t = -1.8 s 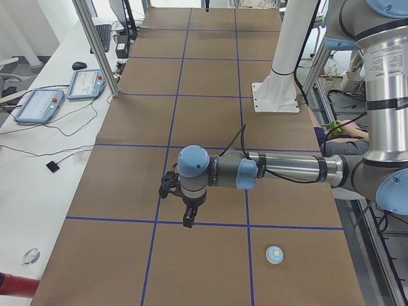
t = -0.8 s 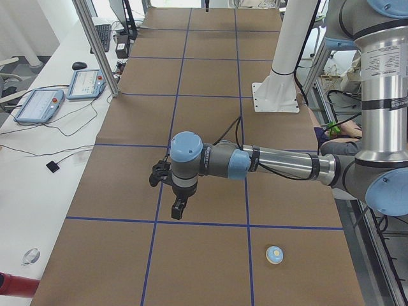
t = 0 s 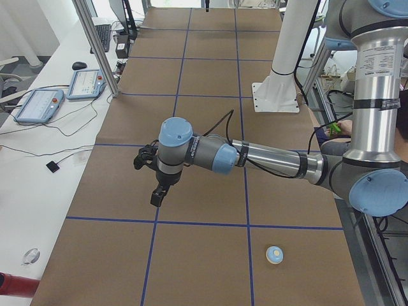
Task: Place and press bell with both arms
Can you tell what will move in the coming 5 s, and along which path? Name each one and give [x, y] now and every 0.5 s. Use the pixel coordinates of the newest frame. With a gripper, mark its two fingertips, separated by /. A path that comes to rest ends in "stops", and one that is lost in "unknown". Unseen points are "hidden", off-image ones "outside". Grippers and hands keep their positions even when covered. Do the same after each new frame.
robot's left gripper: [158, 205]/[170, 185] [155, 207]/[168, 188] [159, 199]/[172, 182] [175, 211]/[187, 194] [205, 232]/[214, 213] [242, 250]/[247, 228] [261, 258]/[264, 236] [268, 262]/[271, 240] stops

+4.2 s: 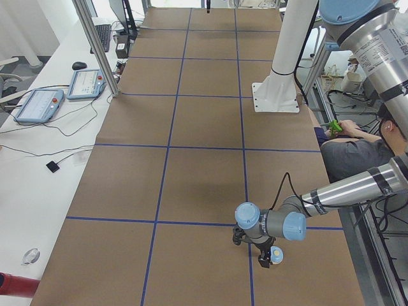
small blue bell: [274, 255] [274, 255] [274, 255] [274, 255] [274, 255] [274, 255] [274, 255] [275, 256] [276, 256] [270, 242] [260, 217]
robot's left gripper: [270, 263]/[274, 241] [269, 263]/[273, 242] [269, 264]/[273, 243] [271, 266]/[275, 244] [272, 267]/[276, 245] [272, 266]/[276, 245] [272, 265]/[276, 245] [274, 264]/[277, 249] [274, 264]/[277, 249] [269, 255]/[273, 240] [261, 230]/[265, 216]

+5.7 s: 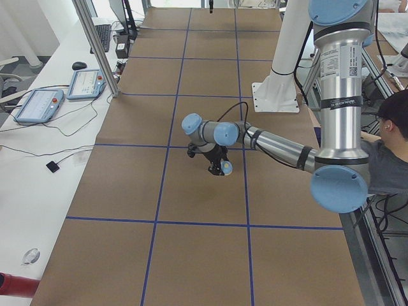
small blue bell: [225, 168] [211, 133] [203, 114] [200, 104] [197, 94] stops
robot's left gripper: [223, 175]/[228, 164] [207, 137]/[210, 127] [197, 108]/[199, 100] [194, 99]/[195, 91] [197, 96]/[197, 88] [196, 96]/[196, 89] [196, 98]/[197, 89] [195, 92]/[196, 82] [189, 84]/[190, 73] [186, 103]/[189, 90] [184, 132]/[191, 118]
robot's right gripper: [213, 16]/[213, 10] [214, 16]/[213, 10] [214, 16]/[214, 11] [215, 17]/[214, 11] [215, 17]/[214, 11] [215, 17]/[214, 11] [215, 17]/[214, 11] [214, 16]/[214, 10] [210, 15]/[210, 9] [205, 12]/[204, 7] [199, 9]/[196, 4]

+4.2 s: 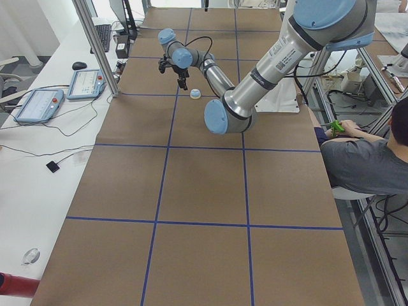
robot's left gripper: [187, 90]/[188, 78] [186, 115]/[190, 101] [184, 148]/[192, 133] [183, 191]/[195, 176] [181, 219]/[193, 200] [185, 227]/[195, 205] stops
robot's right gripper: [208, 14]/[207, 8] [203, 10]/[201, 5] [197, 9]/[195, 5] [193, 19]/[191, 15] [190, 36]/[190, 32] [194, 55]/[195, 49] [192, 71]/[192, 68] [194, 82]/[194, 82] [194, 88]/[194, 88] stops

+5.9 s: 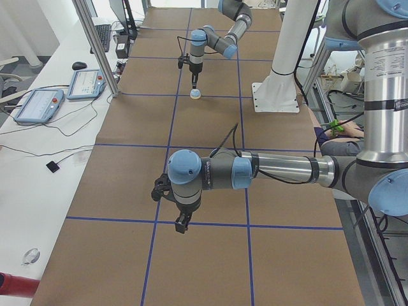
robot's left gripper: [185, 228]/[195, 205] [186, 229]/[196, 206] [186, 229]/[196, 206] [183, 226]/[193, 204] [180, 222]/[189, 199] [180, 217]/[189, 196] [182, 219]/[191, 198] stops
robot's right gripper: [193, 88]/[193, 88] [188, 78]/[188, 78] [180, 64]/[181, 59] [181, 40]/[181, 34] [192, 20]/[189, 14] [208, 9]/[206, 3] [213, 6]/[212, 1] stops

